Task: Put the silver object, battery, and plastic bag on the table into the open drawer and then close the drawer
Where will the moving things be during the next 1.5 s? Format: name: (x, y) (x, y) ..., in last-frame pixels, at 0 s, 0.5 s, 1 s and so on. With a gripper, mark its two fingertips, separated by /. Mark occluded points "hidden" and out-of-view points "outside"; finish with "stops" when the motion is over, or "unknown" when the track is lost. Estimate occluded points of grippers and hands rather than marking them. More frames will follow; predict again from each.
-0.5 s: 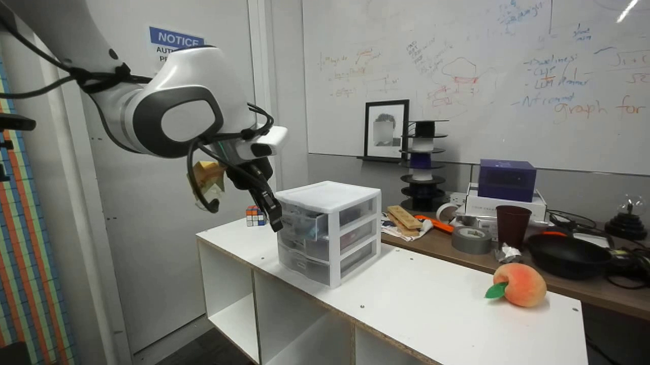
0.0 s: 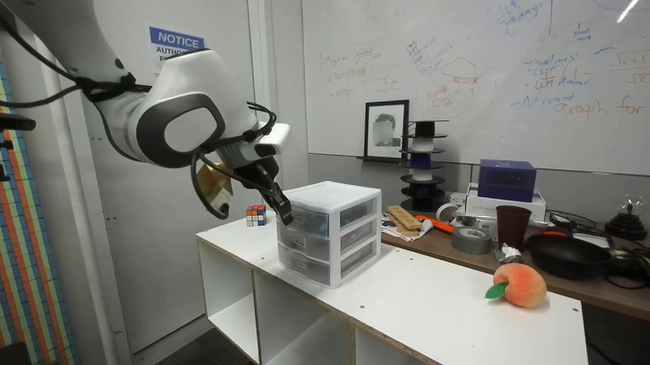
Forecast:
gripper: (288, 222)/(287, 222) (291, 222)/(290, 222) (294, 224)/(293, 224) (290, 170)/(289, 169)

